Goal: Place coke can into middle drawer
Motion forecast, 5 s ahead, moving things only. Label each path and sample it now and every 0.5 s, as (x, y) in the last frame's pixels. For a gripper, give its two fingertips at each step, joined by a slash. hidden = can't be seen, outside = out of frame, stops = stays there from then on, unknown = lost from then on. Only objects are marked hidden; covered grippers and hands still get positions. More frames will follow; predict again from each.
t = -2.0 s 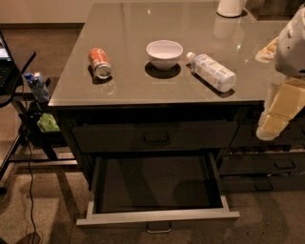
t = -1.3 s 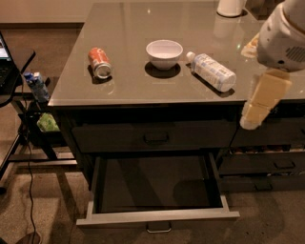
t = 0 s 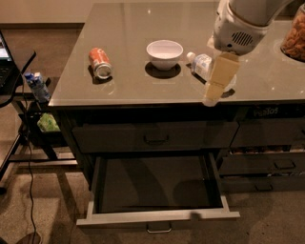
robot gripper: (209, 103)/(210, 44) (189, 95)/(194, 39) (170, 88)/(179, 35) (148, 83)/(161, 32) (128, 83)/(141, 33) (115, 82)/(127, 33) (108, 79)/(123, 31) (100, 73)/(118, 29) (94, 70)/(117, 32) (91, 68)/(118, 36) (91, 68)/(120, 40)

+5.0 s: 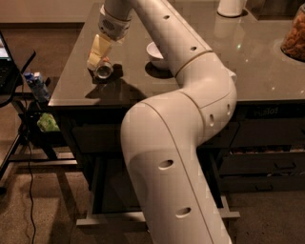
red coke can: (101, 63) (101, 63) (101, 63) (101, 63) (101, 63) (101, 63) (101, 61) (100, 59) (99, 60) (99, 56) (100, 50)
robot gripper: (91, 68)/(120, 40) (91, 66)/(122, 43) (86, 64)/(120, 42) (84, 65)/(118, 43) (84, 68)/(118, 46) (84, 71)/(119, 50) (87, 73)/(115, 55) (94, 74)/(106, 56) (96, 72)/(105, 56) (97, 69)/(105, 53) (99, 65)/(107, 48)

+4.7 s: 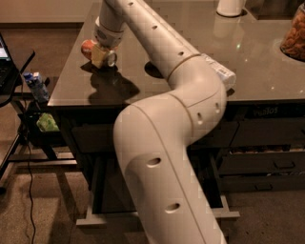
red coke can: (99, 53) (101, 48) (103, 50) (106, 55) (109, 60) (111, 61) (116, 72) (122, 88) (127, 104) (133, 120) (136, 133)
robot gripper: (97, 67)/(105, 51) (100, 64)/(108, 47) (102, 66)/(111, 50) (105, 72)/(114, 55) (108, 77)/(116, 60) (109, 79)/(118, 61) (113, 90)/(122, 71) (117, 105)/(128, 85) (122, 122)/(133, 101) (127, 138)/(138, 117) (129, 151)/(142, 129)

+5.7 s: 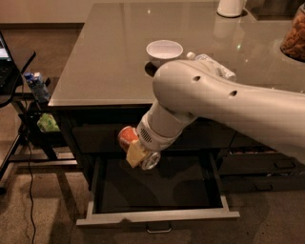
red coke can: (139, 148) (141, 162) (142, 171) (142, 177) (142, 184) (144, 186) (144, 190) (144, 193) (145, 195) stops
robot gripper: (132, 166)/(145, 144) (133, 178)/(147, 159) (134, 186)/(147, 168) (134, 191)/(148, 174) (134, 197)/(149, 181) (136, 198)/(150, 183) (136, 201)/(151, 187) (136, 204)/(151, 190) (137, 206)/(151, 192) stops

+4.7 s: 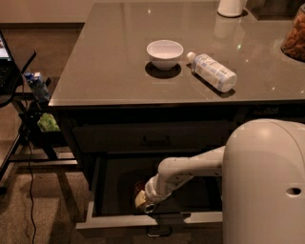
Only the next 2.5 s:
robot gripper: (138, 207)/(152, 194) (137, 207)/(152, 194) (137, 207)/(152, 193) (136, 207)/(152, 193) (130, 206)/(157, 190) (124, 204)/(161, 187)

